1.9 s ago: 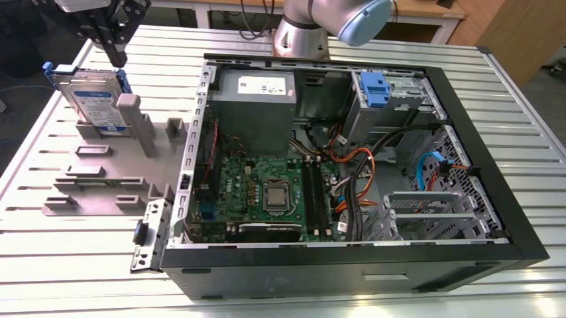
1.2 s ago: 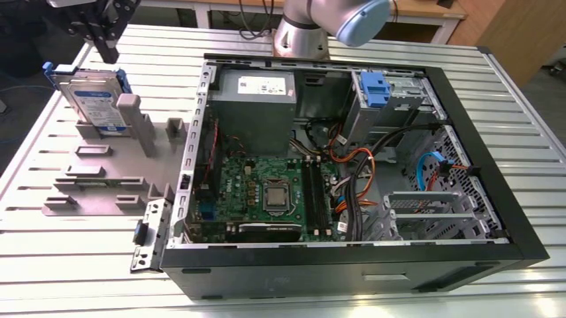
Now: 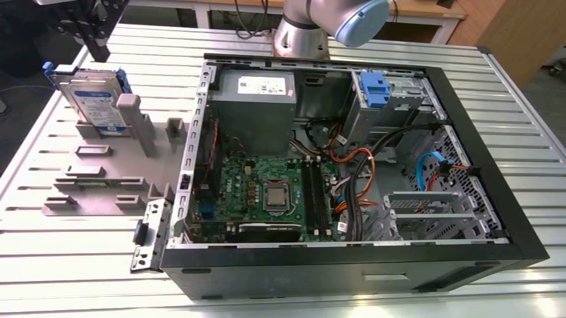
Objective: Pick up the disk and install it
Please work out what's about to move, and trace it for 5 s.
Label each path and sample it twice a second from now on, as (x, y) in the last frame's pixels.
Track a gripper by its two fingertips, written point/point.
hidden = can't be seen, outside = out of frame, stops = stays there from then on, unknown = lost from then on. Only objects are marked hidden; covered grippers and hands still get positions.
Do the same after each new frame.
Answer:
gripper: (107, 59)/(106, 59) (103, 59)/(103, 59) (99, 59)/(99, 59) (97, 59)/(97, 59) stops

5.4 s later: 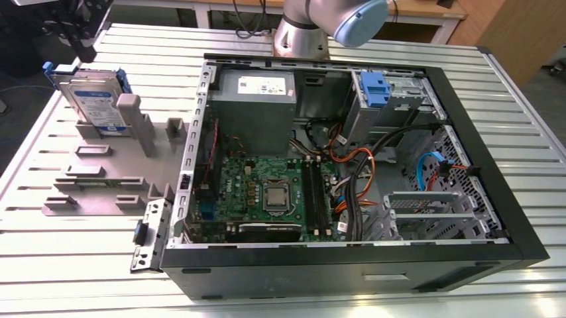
gripper: (93, 60)/(93, 60) (90, 60)/(89, 60) (83, 60)/(83, 60) (77, 59)/(77, 59) (73, 59)/(72, 59) (69, 59)/(69, 59) (67, 58)/(66, 58) (65, 56)/(64, 56) (63, 54)/(62, 53) stops

